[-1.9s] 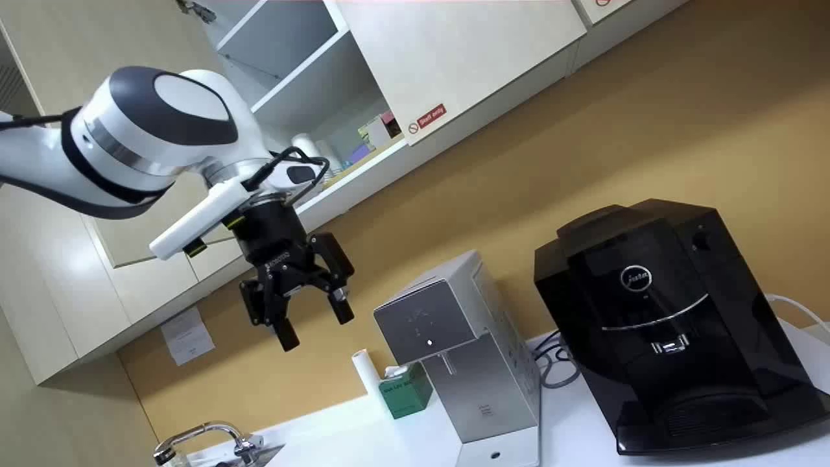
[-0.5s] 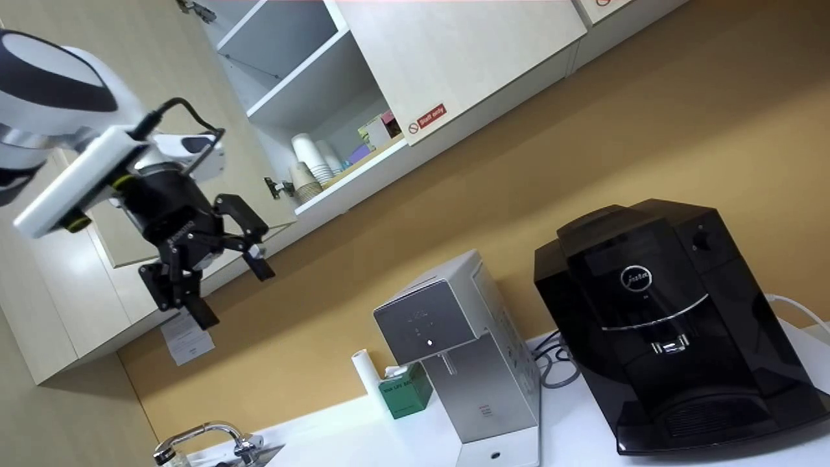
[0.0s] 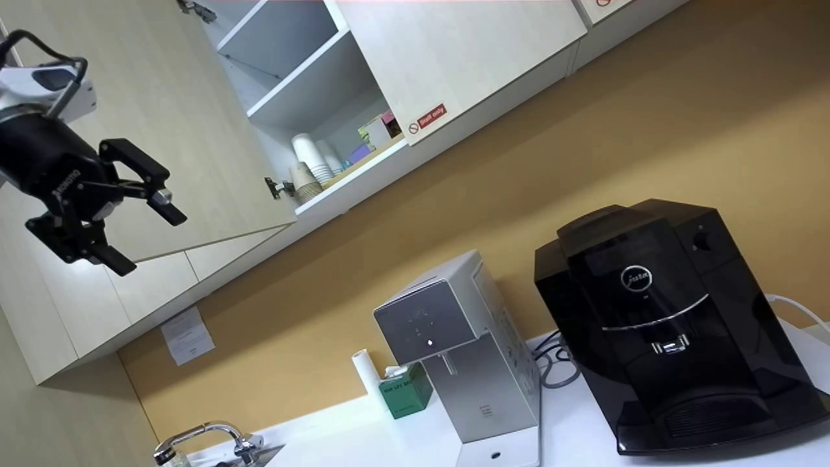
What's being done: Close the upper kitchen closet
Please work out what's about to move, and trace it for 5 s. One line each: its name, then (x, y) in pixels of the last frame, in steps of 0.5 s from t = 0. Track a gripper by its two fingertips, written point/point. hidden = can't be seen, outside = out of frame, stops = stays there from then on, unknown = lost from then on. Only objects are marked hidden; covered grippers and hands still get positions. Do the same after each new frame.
light wooden cabinet door: (140, 109) (140, 109) (140, 109) (140, 109) (140, 109) (140, 109) (140, 109) (140, 109) (142, 108) (149, 105) (160, 100)
gripper: (179, 223)/(132, 269) (165, 241)/(117, 286) (122, 246)/(82, 288) (117, 234)/(81, 269) (116, 236)/(81, 269) (118, 242)/(87, 277) (123, 241)/(103, 269) (121, 230)/(114, 241) (122, 227)/(117, 236) (132, 217)/(125, 227) (156, 198)/(145, 209)

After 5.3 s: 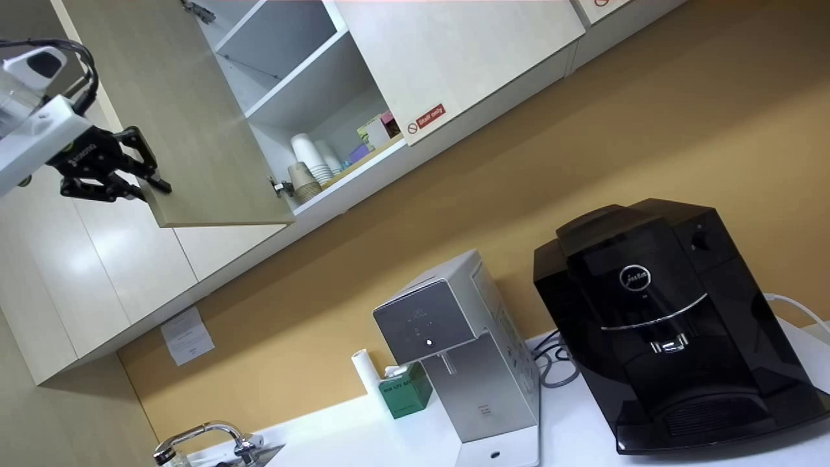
light wooden cabinet door: (169, 97) (173, 96) (182, 93) (200, 89) (216, 84) (222, 83) (233, 82) (249, 80) (258, 80) (266, 79) (270, 79)
gripper: (169, 190)/(157, 200) (168, 190)/(156, 200) (191, 179)/(176, 188) (227, 163)/(212, 171) (255, 153)/(240, 159) (263, 149)/(248, 155) (277, 146)/(262, 150) (304, 139)/(291, 141) (324, 136)/(312, 137) (337, 134)/(326, 135) (345, 140)/(336, 141)

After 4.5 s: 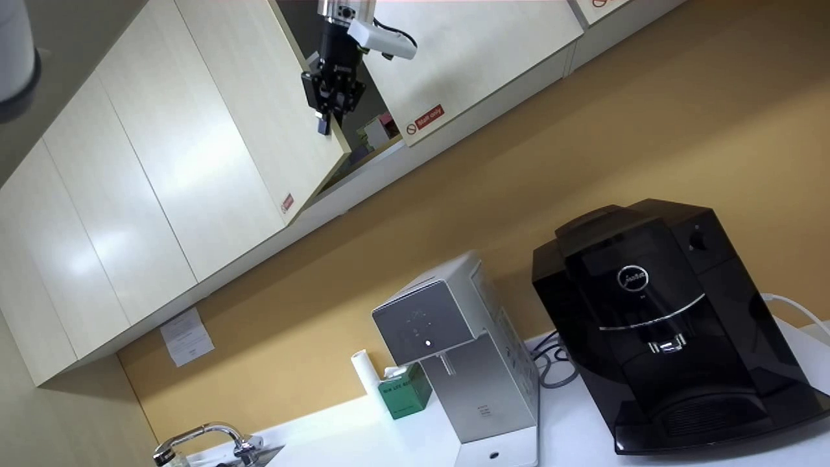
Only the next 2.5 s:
light wooden cabinet door: (266, 79) (270, 79) (274, 79) (279, 79) (284, 80) (289, 82)
gripper: (336, 134)/(325, 135) (344, 140)/(335, 141) (348, 139)/(339, 139) (353, 130)/(334, 132) (357, 96)/(325, 103) (359, 71)/(326, 83)

